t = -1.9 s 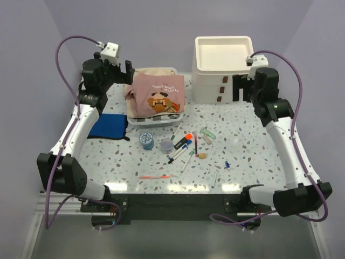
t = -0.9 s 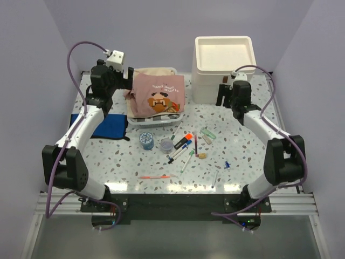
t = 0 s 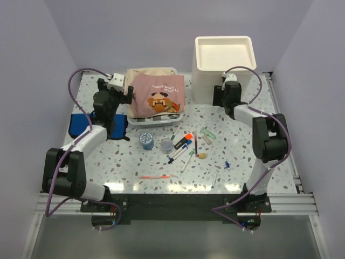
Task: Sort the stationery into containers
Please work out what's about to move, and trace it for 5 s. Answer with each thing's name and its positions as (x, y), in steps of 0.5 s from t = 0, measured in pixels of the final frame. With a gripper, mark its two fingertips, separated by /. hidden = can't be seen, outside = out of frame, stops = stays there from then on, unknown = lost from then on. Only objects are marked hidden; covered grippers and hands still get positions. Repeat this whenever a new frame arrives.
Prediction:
white three-drawer organizer: (222, 69) (222, 68) (222, 67) (222, 66) (221, 65) (221, 64) (221, 64) (221, 63) stops
robot's left gripper: (111, 83)/(130, 88) (112, 82)/(131, 87) (111, 80)/(130, 85) (113, 85)/(132, 90) (113, 84)/(132, 89) (113, 87)/(132, 92) (112, 92)/(131, 96) (112, 92)/(131, 96) (111, 94)/(130, 97) (113, 95)/(131, 99) (113, 96)/(131, 99)
robot's right gripper: (215, 99)/(226, 99) (215, 97)/(224, 97) (216, 101)/(225, 101) (215, 98)/(224, 97) (215, 96)/(222, 95) (210, 98)/(220, 92) (209, 100)/(217, 99) (210, 97)/(217, 97) (210, 92)/(217, 92) (214, 95)/(220, 95) (214, 93)/(222, 94)

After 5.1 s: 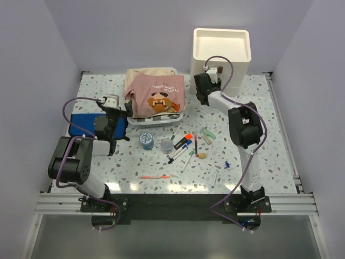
white three-drawer organizer: (220, 61) (221, 61) (224, 60) (228, 62) (234, 66) (235, 67) stops
robot's left gripper: (113, 96)/(131, 99) (120, 79)/(137, 85) (117, 79)/(135, 86) (124, 84)/(140, 92) (131, 86)/(147, 96) (139, 93)/(153, 103) (139, 96)/(152, 104) (141, 102)/(153, 114) (145, 105)/(156, 118) stops
robot's right gripper: (214, 93)/(221, 94) (220, 95)/(228, 96) (229, 91)/(238, 91) (241, 94)/(251, 95) (248, 103)/(262, 104) (244, 91)/(259, 101) (256, 98)/(263, 113) (242, 108)/(242, 118) (245, 98)/(243, 105) (241, 96)/(240, 100) (241, 96)/(240, 99)

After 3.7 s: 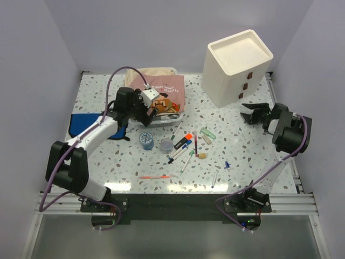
white three-drawer organizer: (236, 67) (236, 68) (236, 69) (237, 69) (237, 70) (238, 71) stops
robot's left gripper: (144, 105)/(155, 118) (146, 105)/(157, 117) (147, 105)/(158, 117) (147, 105)/(158, 117) (148, 105)/(159, 118) (152, 101)/(163, 113) (175, 90)/(181, 99) (179, 99)/(179, 99) (149, 86)/(149, 86) (132, 65)/(147, 75) (148, 73)/(154, 78)
robot's right gripper: (243, 104)/(241, 113) (245, 96)/(243, 102) (241, 96)/(240, 100) (241, 96)/(240, 98) (241, 99)/(241, 99) (246, 104)/(246, 104) (244, 109)/(244, 109) stops

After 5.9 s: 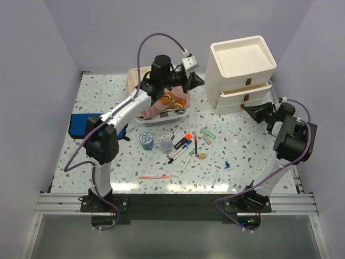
robot's left gripper: (204, 82)/(204, 82) (221, 105)/(221, 105) (232, 102)/(232, 102) (231, 96)/(231, 96) (232, 95)/(232, 95) (230, 95)/(230, 95) (229, 92)/(229, 92) (229, 92)/(229, 92) (210, 97)/(216, 106) (179, 78)/(194, 96) (108, 82)/(129, 87)
robot's right gripper: (245, 108)/(245, 108) (245, 107)/(245, 107) (245, 106)/(245, 106) (244, 109)/(244, 109) (243, 112)/(243, 112) (243, 115)/(243, 115) (241, 119)/(241, 119) (241, 121)/(241, 121) (241, 119)/(244, 122) (234, 127)/(241, 128) (207, 130)/(213, 123)

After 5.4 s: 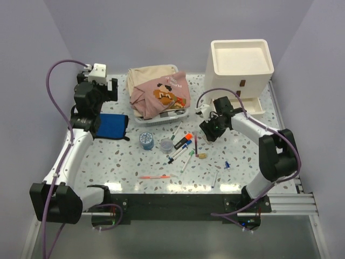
robot's left gripper: (92, 82)/(114, 85) (92, 82)/(113, 85) (93, 81)/(114, 84) (94, 81)/(115, 85) (101, 77)/(121, 82) (105, 76)/(125, 82) (108, 75)/(127, 81) (111, 74)/(131, 80) (111, 75)/(131, 82) (110, 76)/(130, 82) (113, 76)/(132, 83)
robot's right gripper: (208, 140)/(213, 134) (206, 140)/(211, 135) (205, 143)/(209, 138) (207, 141)/(208, 140) (219, 116)/(220, 115) (233, 110)/(234, 109) (230, 111)/(236, 106) (214, 128)/(219, 122) (206, 138)/(210, 132) (205, 137)/(209, 132) (206, 133)/(208, 130)

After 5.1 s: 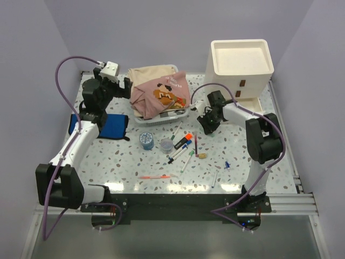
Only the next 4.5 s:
translucent green stationery piece: (208, 133) (211, 110) (220, 104) hidden hidden (231, 113) (231, 113) hidden hidden hidden
small yellow eraser: (203, 156) (203, 156) (203, 156) (203, 156) (203, 156) hidden (201, 154) hidden hidden (221, 111)
robot's left gripper: (113, 76)/(132, 82) (113, 72)/(132, 79) (115, 72)/(133, 78) (115, 72)/(134, 78) (115, 72)/(134, 79) (114, 74)/(133, 80) (114, 76)/(133, 82) (114, 72)/(133, 79) (118, 58)/(137, 65) (120, 58)/(138, 65)
robot's right gripper: (206, 132)/(208, 131) (213, 111)/(213, 110) (230, 107)/(231, 105) (218, 116)/(222, 109) (205, 152)/(205, 141) (202, 160)/(200, 149) (202, 156)/(201, 153) (210, 139)/(210, 136) (221, 111)/(222, 108) (224, 107)/(227, 100)

